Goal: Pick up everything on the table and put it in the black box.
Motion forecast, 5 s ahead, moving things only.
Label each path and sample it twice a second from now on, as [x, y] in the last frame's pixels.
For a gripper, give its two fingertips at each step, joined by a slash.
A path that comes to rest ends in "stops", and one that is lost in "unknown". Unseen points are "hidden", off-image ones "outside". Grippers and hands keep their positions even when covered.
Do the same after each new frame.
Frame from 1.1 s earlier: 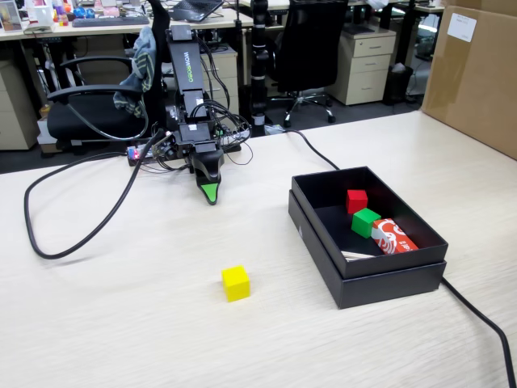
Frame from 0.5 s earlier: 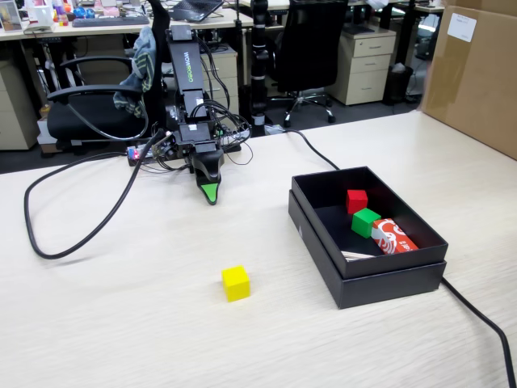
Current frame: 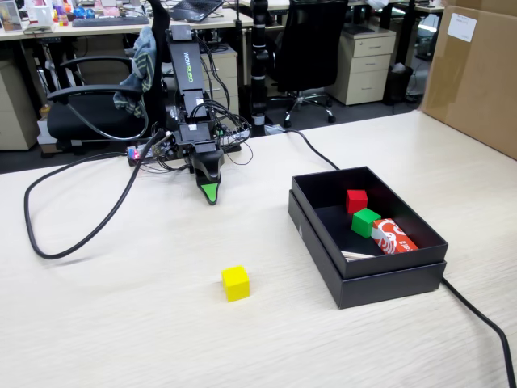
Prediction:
yellow cube: [236, 284] [236, 284] [236, 284] [236, 284] [236, 284] [236, 282] [235, 280] [234, 277] [237, 243] [275, 173] [323, 145]
black robot gripper: [212, 203]/[212, 180] [212, 203]/[212, 180] [212, 203]/[212, 180] [210, 194]/[211, 179] [210, 192]/[214, 185] [216, 211]/[222, 211] [224, 239]/[229, 246] [231, 268]/[237, 282] [236, 243]/[240, 258] [273, 176]/[284, 182] [319, 149]/[341, 147]

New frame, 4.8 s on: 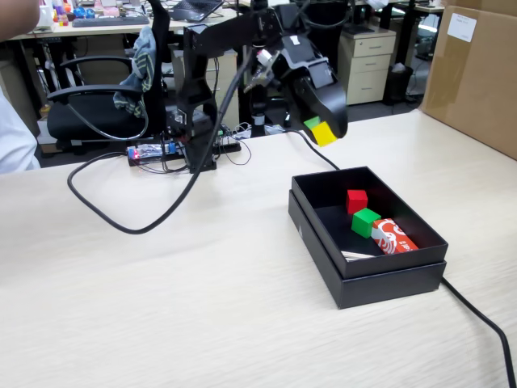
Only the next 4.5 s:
yellow cube: [322, 132] [324, 164] [326, 197] [327, 217] stops
black robot gripper: [318, 138]/[340, 135] [319, 164]/[343, 164] [320, 190]/[346, 193] [308, 179]/[335, 172] [254, 187]/[267, 174] [219, 194]/[222, 175] [214, 199]/[215, 176] [209, 204]/[207, 178] stops

